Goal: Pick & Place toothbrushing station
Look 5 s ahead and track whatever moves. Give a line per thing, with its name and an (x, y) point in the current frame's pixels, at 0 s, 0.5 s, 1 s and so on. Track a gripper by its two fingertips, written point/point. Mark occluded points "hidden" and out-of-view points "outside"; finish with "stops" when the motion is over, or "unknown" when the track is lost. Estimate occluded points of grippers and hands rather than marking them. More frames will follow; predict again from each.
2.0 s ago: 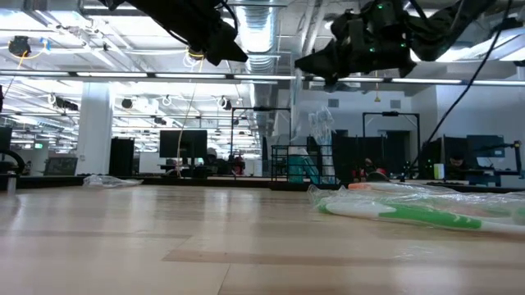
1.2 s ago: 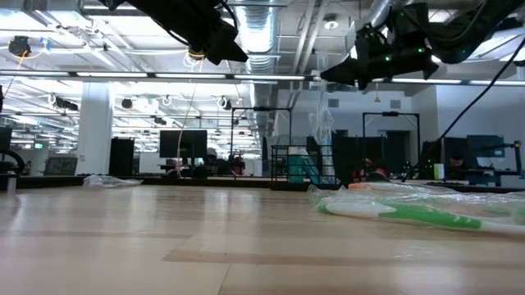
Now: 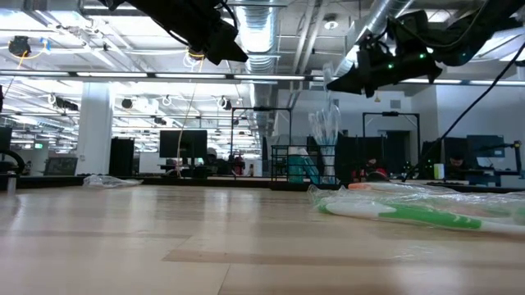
wrapped pale blue toothbrush: (329, 112) (326, 121) (326, 134) (325, 140) (326, 141) (328, 141) stops
robot's right gripper: (326, 87)/(326, 87) (325, 96)/(325, 96) (320, 114)/(320, 114) (318, 121)/(319, 122) (321, 122)/(321, 123) (326, 113)/(326, 115) (330, 126)/(330, 128) (331, 125)/(332, 130) (333, 127)/(334, 133) (347, 120)/(347, 127) (367, 127)/(364, 135)

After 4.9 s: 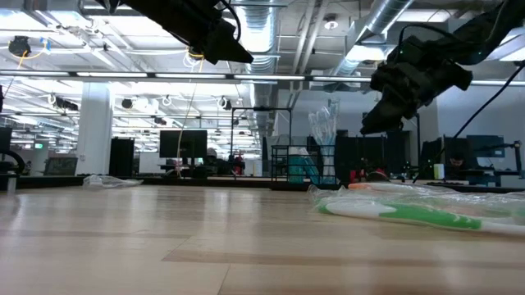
wrapped orange toothbrush: (436, 192) (436, 192) (436, 192) (436, 192) (436, 192) (439, 192) (444, 193) (440, 179) (436, 165) (395, 124) (368, 115)
robot's left gripper: (251, 59)/(251, 59) (251, 59)/(252, 59) (254, 58)/(255, 58) (254, 58)/(255, 58) (254, 58)/(255, 58) (254, 57)/(255, 58) (254, 57)/(255, 58) (254, 57)/(255, 58) (264, 51)/(264, 51) (279, 28)/(280, 26) (300, 75)/(300, 72)
robot's right gripper: (362, 124)/(360, 132) (388, 131)/(384, 140) (442, 127)/(433, 141) (492, 130)/(474, 144) (511, 140)/(490, 152) (520, 180)/(499, 187) outside/(514, 218) (510, 187)/(509, 187) (482, 162)/(482, 162) (433, 125)/(433, 125) (394, 111)/(394, 111)

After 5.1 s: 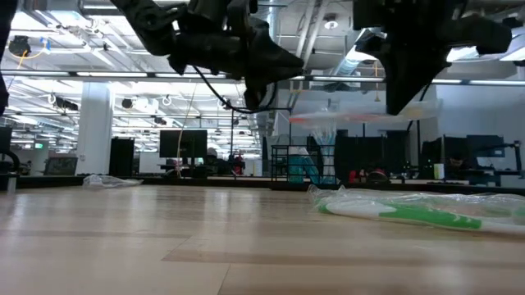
wrapped orange toothbrush: (364, 115) (328, 102) (302, 84) (284, 74) (284, 80) (284, 84) (284, 87) (285, 90) (289, 92) (291, 88) (282, 73)
robot's left gripper: (302, 72)/(302, 66) (299, 78)/(297, 53) (302, 81)/(300, 47) (302, 79)/(300, 46) (300, 85)/(298, 54) (300, 90)/(299, 60) (301, 85)/(301, 75) (301, 85)/(301, 83) (298, 99)/(298, 97) (298, 98)/(299, 96) (290, 73)/(291, 72)
robot's right gripper: (391, 114)/(391, 114) (352, 91)/(352, 91) (328, 81)/(328, 81) (310, 75)/(310, 75) (303, 73)/(303, 73) (300, 71)/(300, 71) (298, 70)/(298, 70) (297, 70)/(294, 67) (304, 51)/(300, 46) (327, 64)/(324, 63) (333, 80)/(330, 79)

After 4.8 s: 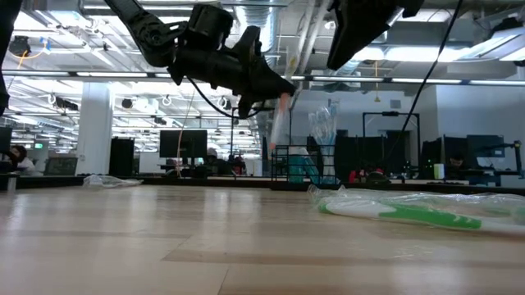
wrapped orange toothbrush: (286, 84) (276, 57) (276, 66) (273, 80) (277, 93) (280, 103) (278, 112) (279, 119) (279, 125) (280, 132) (280, 132)
robot's left gripper: (294, 92)/(295, 90) (283, 54)/(284, 53) (279, 60)/(279, 59) (279, 75)/(280, 74) (279, 77)/(280, 77) (286, 98)/(287, 98) (283, 104)/(284, 104) (284, 110)/(285, 110) (285, 117)/(285, 116) (285, 123)/(286, 122) (284, 123)/(286, 122)
robot's right gripper: (333, 69)/(330, 68) (337, 96)/(335, 95) (339, 82)/(338, 83) (344, 85)/(343, 86) (342, 87)/(340, 90) (345, 92)/(343, 95) stops

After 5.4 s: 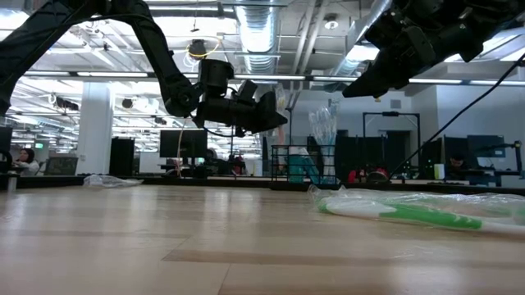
robot's left gripper: (283, 123)/(287, 120) (282, 123)/(289, 119) (281, 111)/(288, 106) (274, 88)/(282, 83) (251, 86)/(258, 81) (217, 102)/(226, 95) (181, 129)/(192, 126) (148, 143)/(161, 142) (118, 165)/(132, 166) (102, 172)/(116, 175) (89, 180)/(104, 183)

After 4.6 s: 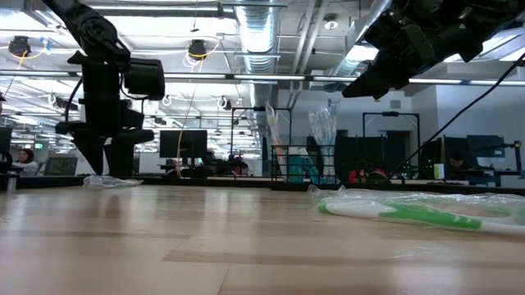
wrapped grey-white toothbrush: (112, 181) (112, 181) (112, 181) (116, 182) (130, 177) (159, 161) (197, 132) (215, 109) (225, 100) (236, 94) (254, 88)
robot's left gripper: (101, 172)/(115, 175) (90, 181)/(105, 185) (88, 188)/(104, 191) (94, 190)/(99, 191) (98, 188)/(101, 188) (135, 166)/(138, 166) (185, 133)/(187, 131) (201, 113)/(202, 110) (208, 103)/(209, 100) (221, 97)/(222, 94) (245, 96)/(245, 92)
robot's right gripper: (345, 92)/(343, 95) (345, 92)/(343, 95) (345, 92)/(343, 95) (345, 92)/(343, 95) (345, 92)/(343, 95) (337, 79)/(336, 81) (321, 81)/(319, 81) (291, 81)/(290, 80) (281, 69)/(279, 67) (281, 62)/(278, 58) (284, 63)/(280, 54)

